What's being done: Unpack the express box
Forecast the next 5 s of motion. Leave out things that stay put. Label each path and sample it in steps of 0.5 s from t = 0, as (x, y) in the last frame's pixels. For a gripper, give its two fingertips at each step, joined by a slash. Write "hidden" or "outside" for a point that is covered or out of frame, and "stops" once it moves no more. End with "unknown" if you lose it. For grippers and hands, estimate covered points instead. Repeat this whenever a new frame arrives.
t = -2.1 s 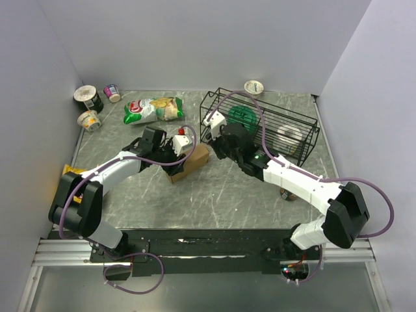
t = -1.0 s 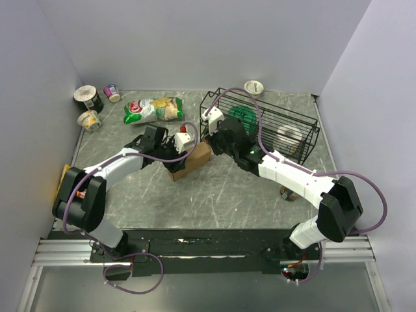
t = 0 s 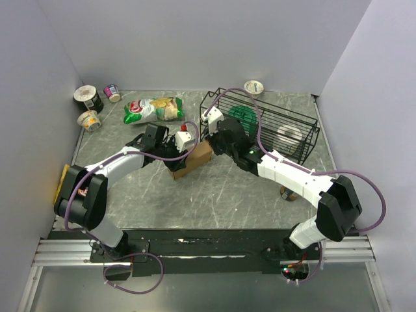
robot's left gripper: (181, 157)/(186, 166) (181, 157)/(186, 166) (181, 157)/(187, 166) (182, 156)/(188, 164) (184, 152)/(194, 165) (182, 151)/(192, 158) (180, 155)/(191, 156) (179, 155)/(191, 154) stops
robot's right gripper: (210, 140)/(214, 138) (211, 140)/(215, 137) (212, 142)/(215, 139) (220, 152)/(224, 149) (221, 136)/(225, 133) (195, 148)/(198, 143) (176, 169)/(178, 165) (172, 161)/(175, 157) (170, 168)/(172, 163) stops

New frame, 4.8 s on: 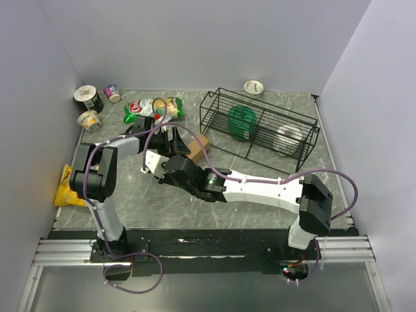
robot's right gripper: (168, 170)/(170, 165) (169, 169)/(171, 165) (170, 169)/(172, 165) (172, 170)/(174, 165) (177, 172)/(179, 168) (181, 174)/(182, 169) (182, 173)/(184, 169) (187, 174)/(188, 169) (191, 173)/(191, 168) (196, 170)/(196, 165) (203, 168)/(203, 164)

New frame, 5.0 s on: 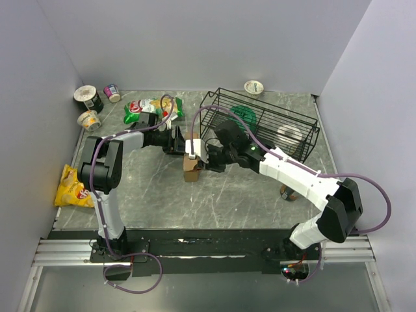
red utility knife: (200, 165) hidden (239, 182) (234, 191) stops
robot's left gripper: (185, 154)/(192, 152) (186, 154)/(193, 152) (183, 150)/(192, 149) (165, 143)/(177, 143) (155, 151)/(169, 150) (148, 151)/(164, 148) (137, 155)/(153, 149) (136, 159)/(153, 153) (144, 157)/(159, 152) (176, 160)/(186, 155) (177, 162)/(187, 157)
robot's right gripper: (203, 168)/(203, 163) (220, 165)/(220, 160) (237, 174)/(238, 169) (232, 197)/(232, 179) (222, 196)/(223, 172) (179, 140)/(197, 128) (183, 152)/(202, 143) (184, 161)/(201, 153) (192, 155)/(197, 153) (193, 157)/(196, 156) (199, 156)/(199, 156)

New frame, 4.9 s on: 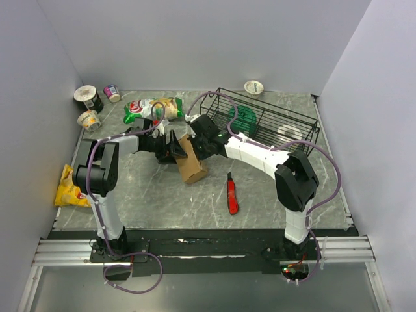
brown cardboard box: (191, 159) (198, 156) (197, 159) (196, 163) (196, 166) (197, 166) (197, 166) (197, 166) stops
robot's left gripper: (177, 162)/(187, 156) (176, 163)/(187, 158) (166, 161)/(176, 158) (186, 160)/(187, 160) (187, 169)/(189, 169) (184, 166)/(188, 165) stops
robot's right gripper: (197, 157)/(197, 157) (208, 149)/(208, 149) (207, 152)/(207, 152) (204, 156)/(204, 156) (200, 158)/(200, 158) (194, 159)/(204, 153) (186, 164)/(201, 154) (188, 163)/(200, 155) (189, 164)/(200, 155) (194, 160)/(199, 156) (195, 157)/(195, 157)

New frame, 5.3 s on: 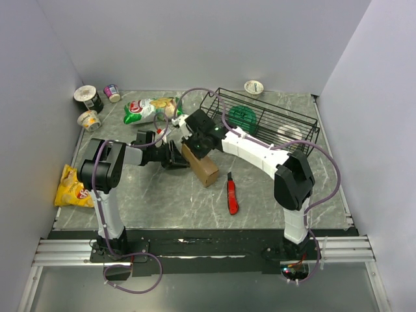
brown cardboard box: (200, 163) (198, 163) (198, 163) (199, 163) (199, 163) (200, 163) (199, 164) (199, 164) (198, 164) (197, 168) (196, 174)
robot's right gripper: (195, 156)/(195, 156) (190, 158)/(197, 151) (191, 162)/(202, 153) (195, 159)/(198, 157) (196, 157)/(196, 157) (195, 154)/(195, 154) (191, 161)/(207, 148) (189, 159)/(202, 149) (190, 158)/(199, 152) (182, 164)/(190, 160) (185, 165)/(196, 160)

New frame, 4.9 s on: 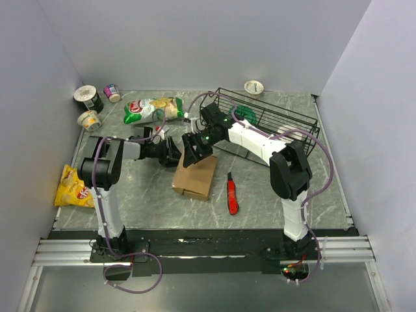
brown cardboard box: (196, 174) (196, 174) (198, 172) (201, 172) (203, 172) (206, 172) (207, 173) (208, 174) (213, 175) (216, 176) (217, 177)
robot's left gripper: (182, 164)/(187, 160) (178, 164)/(182, 159) (188, 164)/(188, 161) (200, 171)/(199, 170) (217, 183)/(216, 182) (221, 173)/(225, 176) (216, 166)/(221, 170) (210, 170)/(216, 173) (199, 171)/(205, 173) (199, 168)/(205, 170) (197, 166)/(203, 167)
robot's right gripper: (184, 166)/(193, 162) (196, 164)/(211, 155) (202, 167)/(216, 156) (212, 156)/(227, 144) (217, 158)/(230, 143) (226, 167)/(236, 148) (205, 167)/(214, 150) (213, 183)/(219, 168) (229, 188)/(234, 174) (223, 190)/(229, 175) (218, 182)/(226, 165)

